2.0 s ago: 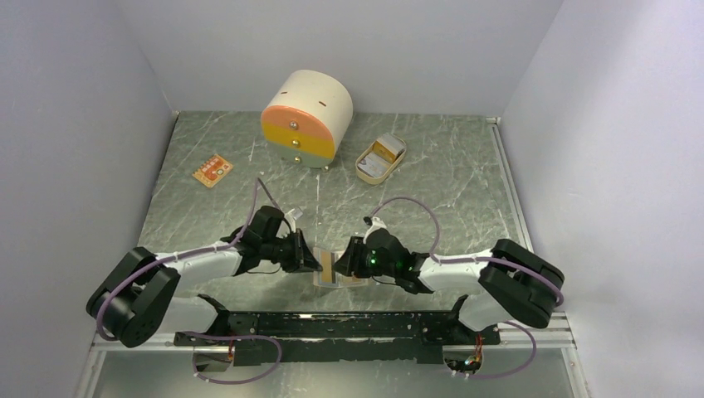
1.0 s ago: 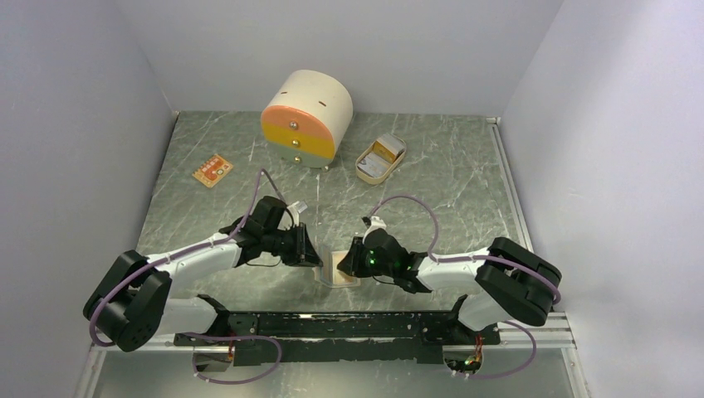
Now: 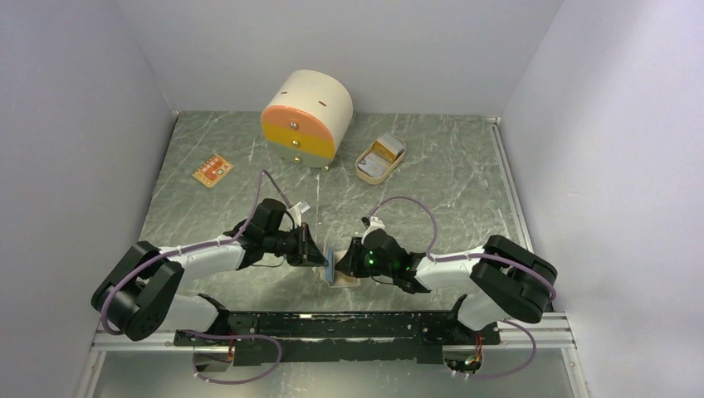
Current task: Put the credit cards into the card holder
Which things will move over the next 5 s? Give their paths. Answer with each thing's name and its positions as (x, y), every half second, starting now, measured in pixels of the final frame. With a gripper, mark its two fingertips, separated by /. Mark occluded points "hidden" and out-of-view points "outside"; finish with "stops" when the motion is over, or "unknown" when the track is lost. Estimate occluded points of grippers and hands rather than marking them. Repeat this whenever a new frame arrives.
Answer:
robot's right gripper: (336, 266)/(340, 266) (348, 261)/(356, 261) (350, 259)/(357, 259) (345, 258)/(350, 258) (345, 258)/(352, 258) (349, 255)/(358, 255) (339, 260)/(347, 260) (336, 254)/(346, 253) (358, 191)/(377, 189) (382, 154)/(403, 147) (382, 158)/(401, 147)

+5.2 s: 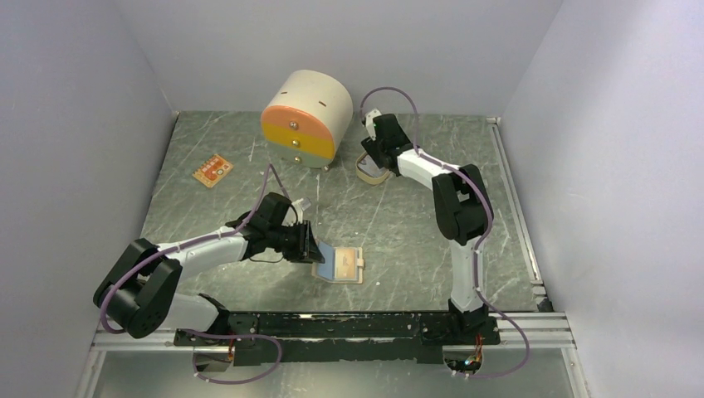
gold credit card: hidden hidden hidden hidden hidden hidden hidden hidden hidden (367, 232) (358, 245)
robot's right gripper: (384, 156)/(402, 144) (387, 156)/(402, 145) (389, 152)/(403, 142) (389, 151)/(399, 143) (389, 148)/(397, 142) (390, 146)/(395, 143) (389, 145)/(391, 144) (391, 151)/(391, 150) (392, 187)/(392, 187) (365, 245)/(365, 245) (355, 255)/(356, 255)

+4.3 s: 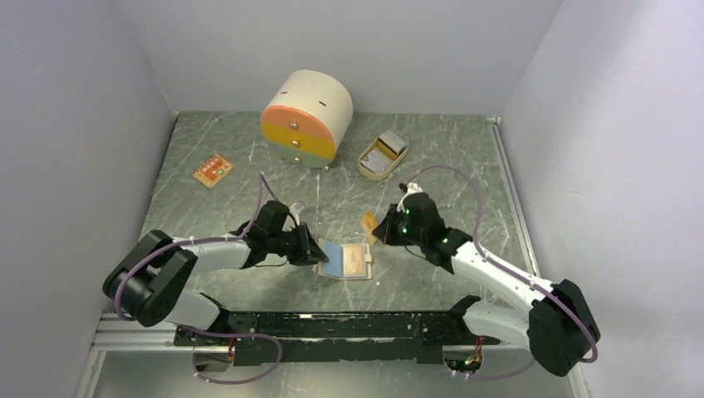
gold credit card: (371, 228) (361, 241) (351, 254) stops
robot's right gripper: (374, 232)/(374, 232) (356, 253)/(356, 253) (351, 259)/(357, 260) (351, 260)/(357, 260) (353, 261)/(354, 262) stops

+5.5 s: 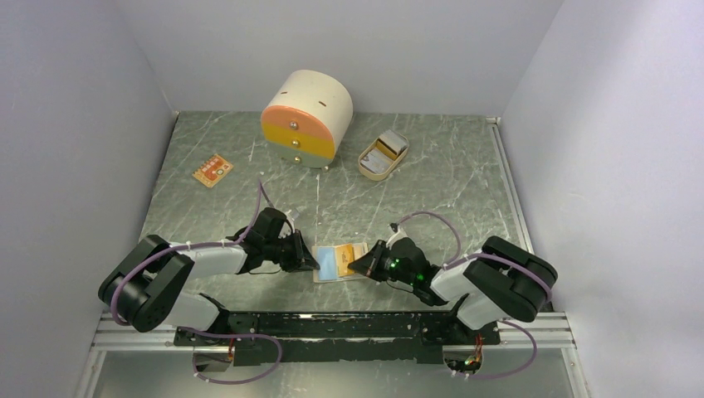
gold credit card: (344, 261) (342, 262) (343, 262) (344, 263) (343, 263) (342, 263) (341, 262) (340, 262) (338, 262) (334, 262) (330, 262)
robot's right gripper: (349, 265)/(349, 265) (347, 266)/(347, 267) (348, 268)/(348, 268) (351, 270)/(351, 270) (347, 270)/(347, 270) (346, 267)/(346, 267) (344, 267)/(345, 268) (343, 262)/(351, 264) (339, 261)/(348, 262) (334, 261)/(342, 262) (329, 263)/(336, 263)

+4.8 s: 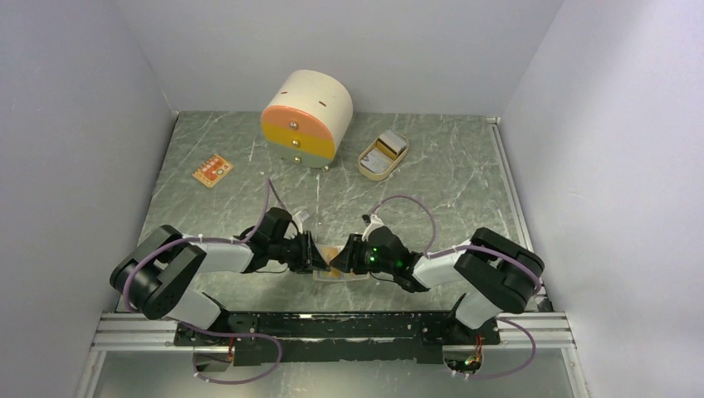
beige card holder with blue sleeves: (341, 263) (335, 262) (329, 262) (327, 262) (327, 262) (327, 262) (327, 262) (327, 262) (319, 262) stops
robot's left gripper: (326, 270)/(330, 269) (326, 268)/(327, 267) (316, 267)/(316, 267) (313, 268)/(314, 268) (313, 269)/(314, 268) (314, 269)/(315, 268) (315, 268)/(316, 267) (314, 269)/(315, 269) (306, 267)/(307, 266) stops
robot's right gripper: (330, 263)/(338, 263) (333, 256)/(342, 256) (336, 254)/(349, 253) (340, 260)/(355, 268) (339, 250)/(350, 263) (339, 247)/(348, 261) (344, 236)/(350, 252) (345, 232)/(358, 243) (332, 239)/(349, 234) (325, 257)/(332, 241) (345, 270)/(346, 257)

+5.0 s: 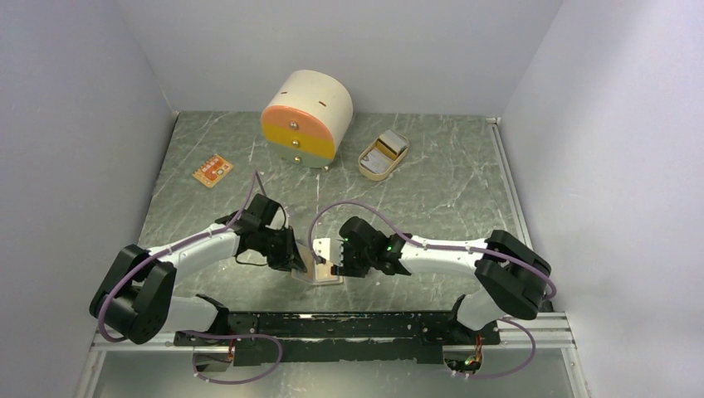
robot's left gripper: (305, 270)/(305, 269) (306, 269)/(306, 269) (306, 268)/(307, 268) (306, 268)/(307, 268) (305, 268)/(306, 268) (305, 268)/(305, 268) (305, 268)/(305, 268) (305, 268)/(305, 268) (305, 269)/(305, 268) (312, 265)/(321, 261) (327, 257)/(330, 255)
robot's right gripper: (345, 270)/(345, 257) (339, 267)/(339, 254) (338, 254)/(338, 254) (339, 250)/(339, 250) (346, 253)/(346, 253) (338, 252)/(347, 251) (327, 246)/(339, 243) (336, 251)/(343, 249) (349, 252)/(351, 252) stops

